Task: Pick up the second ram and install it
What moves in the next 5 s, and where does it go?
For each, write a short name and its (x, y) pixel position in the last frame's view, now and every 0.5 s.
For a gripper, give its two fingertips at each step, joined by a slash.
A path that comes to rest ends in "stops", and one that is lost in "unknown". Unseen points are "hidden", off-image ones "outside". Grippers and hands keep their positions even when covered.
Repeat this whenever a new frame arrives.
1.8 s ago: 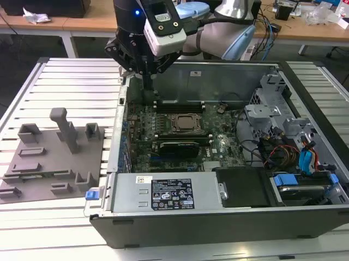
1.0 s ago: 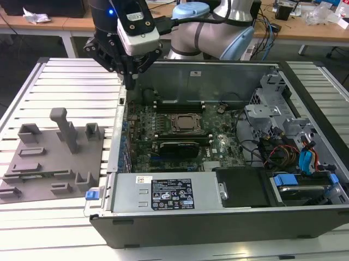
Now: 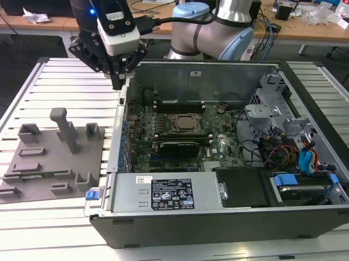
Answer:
gripper: (113, 91)/(113, 91) (105, 91)/(105, 91) (99, 91)/(99, 91) (92, 91)/(92, 91) (84, 91)/(83, 91) (77, 91)/(77, 91) (68, 91)/(68, 91) (61, 92)/(61, 92) (54, 92)/(54, 92) (49, 92)/(49, 92) (43, 92)/(43, 92)

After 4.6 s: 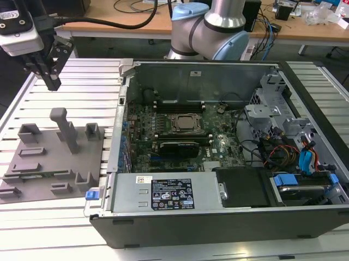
gripper: (48, 92)/(48, 92) (40, 92)/(40, 92) (33, 92)/(32, 92) (28, 92)/(28, 92) (25, 92)/(25, 92) (19, 93)/(19, 93) (15, 95)/(14, 95) (9, 102)/(9, 102) (8, 104)/(8, 104) (7, 106)/(7, 106) (6, 107)/(6, 107)

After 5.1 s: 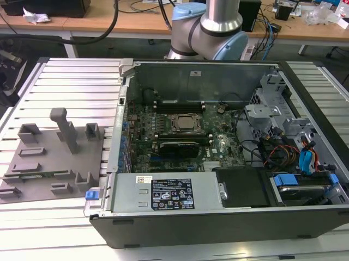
gripper: (6, 107)/(6, 107) (5, 110)/(5, 110) (4, 112)/(3, 112) (3, 113)/(3, 113) (3, 113)/(3, 113) (3, 113)/(2, 113) stops

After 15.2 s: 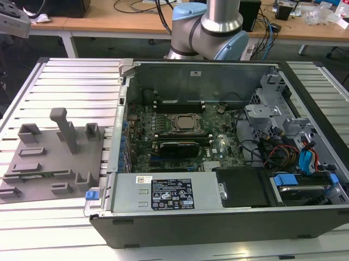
gripper: outside (0, 109)/outside (2, 112)/outside (3, 114)/outside (5, 115)/outside (6, 117)/outside (8, 119)/outside (9, 121)/(1, 134) (11, 123)/(3, 137) (15, 129)/(8, 142) (17, 131)/(10, 144)

